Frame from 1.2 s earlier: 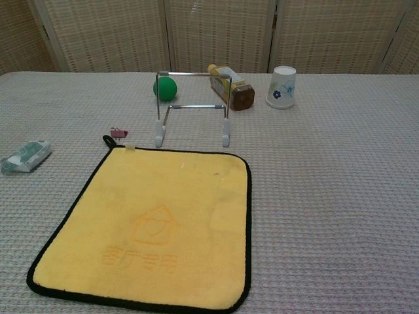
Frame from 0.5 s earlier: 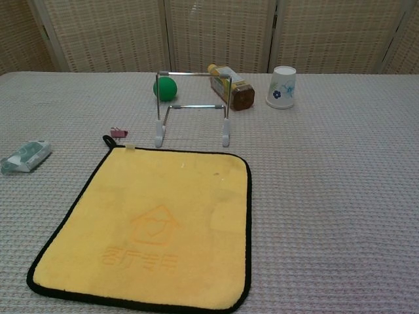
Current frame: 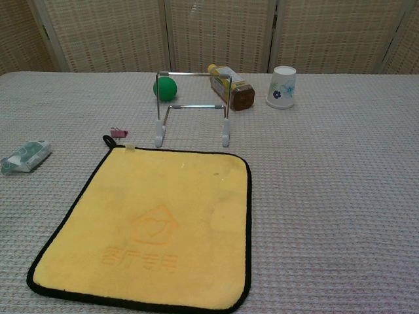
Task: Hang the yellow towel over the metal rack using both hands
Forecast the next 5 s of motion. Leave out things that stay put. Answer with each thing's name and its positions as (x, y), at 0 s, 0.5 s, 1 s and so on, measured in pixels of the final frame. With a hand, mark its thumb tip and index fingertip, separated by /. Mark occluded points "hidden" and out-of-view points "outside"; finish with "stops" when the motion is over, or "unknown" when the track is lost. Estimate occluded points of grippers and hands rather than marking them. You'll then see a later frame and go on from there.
left robot hand: outside (0, 273)/(11, 236) (15, 291)/(35, 256) (32, 292)/(52, 257) (46, 281)/(60, 254) (58, 269)/(62, 254) (54, 270)/(53, 257) (50, 271)/(50, 257) (48, 271)/(48, 256) (47, 271)/(47, 257) (43, 268)/(43, 254)
right robot hand: outside (418, 200)/(410, 145) outside outside outside outside (370, 247)/(331, 199) (308, 285)/(269, 247) (255, 310)/(223, 282) (235, 306)/(210, 287) (219, 287)/(208, 281)

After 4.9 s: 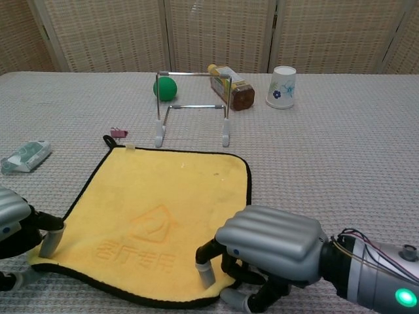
yellow towel with dark backing: (153, 220) (151, 203) (165, 156) (188, 94) (205, 85) (200, 83) (196, 79) (195, 91) (194, 97) stops
left robot hand: (44, 270)/(44, 257) (51, 228)/(46, 215) (81, 138)/(72, 122) (123, 29)/(110, 9) (145, 21)/(134, 5) (144, 17)/(134, 3) (142, 16)/(139, 0) (138, 33)/(145, 0) (108, 46)/(117, 2) (76, 56)/(81, 6) outside
right robot hand: (222, 294)/(209, 286) (215, 237)/(206, 232) (232, 138)/(225, 131) (263, 22)/(258, 10) (274, 8)/(270, 0) (262, 11)/(263, 1) (256, 18)/(251, 5) (255, 42)/(237, 4) (283, 58)/(259, 1) (352, 50)/(332, 1) (409, 35)/(399, 0)

